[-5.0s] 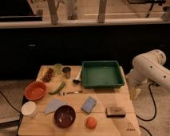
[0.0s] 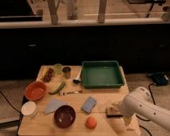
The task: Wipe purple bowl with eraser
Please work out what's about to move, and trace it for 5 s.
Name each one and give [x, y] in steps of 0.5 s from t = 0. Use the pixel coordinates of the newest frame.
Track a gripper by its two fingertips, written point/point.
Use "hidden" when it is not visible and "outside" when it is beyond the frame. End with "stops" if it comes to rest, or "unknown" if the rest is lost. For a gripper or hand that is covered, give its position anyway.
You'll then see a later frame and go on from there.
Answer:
wooden block eraser: [116, 112] [116, 113] [116, 113] [117, 113] [117, 113] [117, 114] [118, 114] [118, 114] stops
robot's right gripper: [127, 125]/[114, 106] [127, 124]/[114, 106] [128, 124]/[114, 106] [128, 123]/[115, 106] [128, 123]/[115, 107] [128, 123]/[115, 107] [127, 122]/[116, 108] [125, 119]/[119, 111] [123, 115]/[122, 114] [125, 115]/[124, 114] [126, 115]/[125, 113]

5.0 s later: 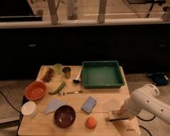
wooden block eraser: [119, 115] [117, 117] [116, 118] [114, 119] [113, 120] [111, 121] [110, 123] [109, 124] [107, 125] [106, 126] [104, 128]
robot's right gripper: [126, 115]/[125, 113] [125, 114]/[124, 113] [122, 112]/[121, 111] [120, 113]/[119, 112] [118, 114]/[117, 113] [117, 116]/[114, 114] [115, 117]/[113, 115] [113, 118]/[111, 116] [113, 120]/[110, 118] [113, 122]/[110, 120] [112, 122]/[109, 120]

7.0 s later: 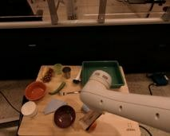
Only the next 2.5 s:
wooden block eraser: [90, 119] [84, 114] [75, 112] [71, 111] [71, 112] [71, 113]
robot's right gripper: [97, 112]/[94, 110] [90, 106]/[87, 105] [81, 104]/[78, 103] [76, 105]/[73, 104] [77, 107]/[74, 106] [77, 108]/[75, 107]

